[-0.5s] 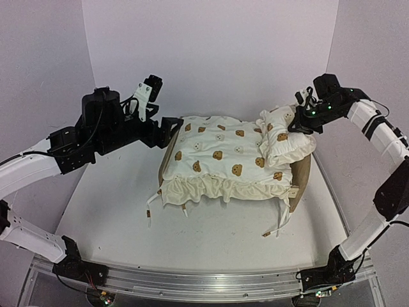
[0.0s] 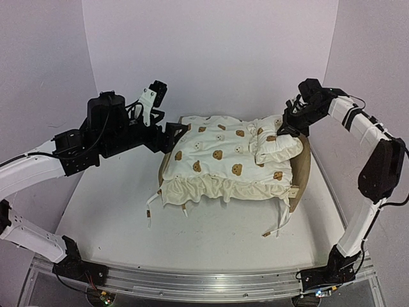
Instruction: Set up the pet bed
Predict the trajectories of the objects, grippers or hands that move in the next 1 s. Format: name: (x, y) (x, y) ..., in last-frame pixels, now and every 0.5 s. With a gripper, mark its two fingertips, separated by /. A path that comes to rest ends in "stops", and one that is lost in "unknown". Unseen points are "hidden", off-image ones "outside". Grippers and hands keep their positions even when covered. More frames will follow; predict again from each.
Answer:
robot's left gripper: (164, 115)/(187, 128) (163, 122)/(186, 135) (83, 100)/(107, 93)
robot's right gripper: (279, 134)/(280, 134) (277, 137)/(288, 140) (323, 101)/(349, 106)

